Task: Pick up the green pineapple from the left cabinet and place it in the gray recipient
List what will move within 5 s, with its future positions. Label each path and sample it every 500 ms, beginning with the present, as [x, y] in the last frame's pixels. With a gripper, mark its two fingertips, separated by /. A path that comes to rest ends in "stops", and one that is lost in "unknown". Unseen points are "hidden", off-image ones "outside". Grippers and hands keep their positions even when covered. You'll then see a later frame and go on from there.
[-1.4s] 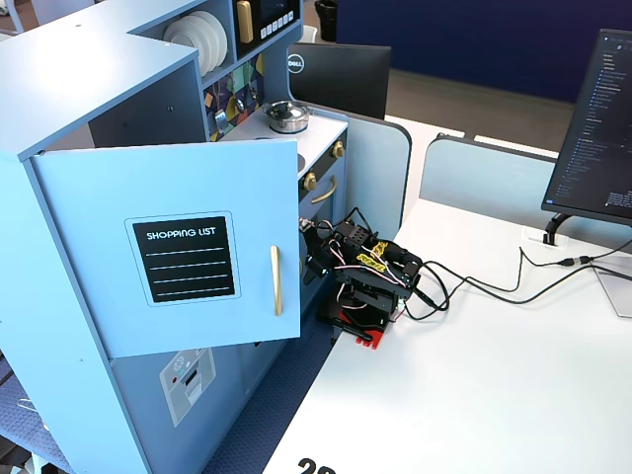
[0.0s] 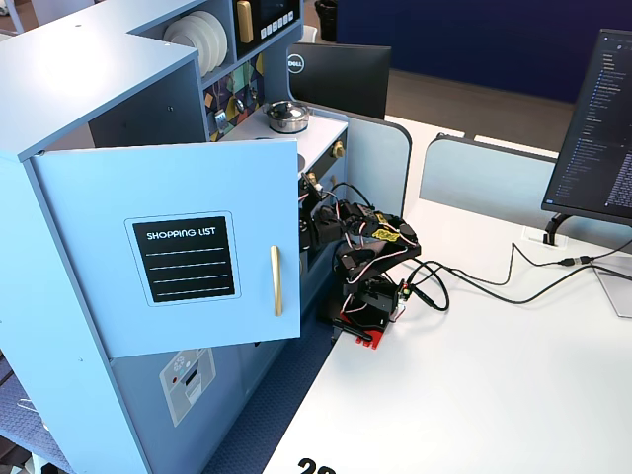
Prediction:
black robot gripper: [261, 241]/[259, 244] [250, 241]/[248, 254] [241, 240]/[240, 265] [228, 245]/[228, 270] [220, 258]/[220, 275] [218, 255]/[218, 266] [240, 225]/[239, 235] [265, 179]/[261, 188] [259, 132]/[249, 140] [249, 153]/[237, 164] [251, 176]/[235, 188]

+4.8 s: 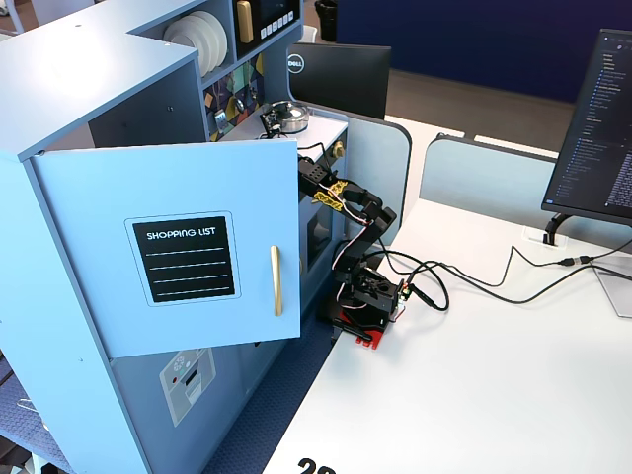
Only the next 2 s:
black robot gripper: [243, 166]/[229, 178] [262, 211]/[252, 220] [280, 271]/[278, 274] [296, 295]/[294, 297] [296, 295]/[294, 297]

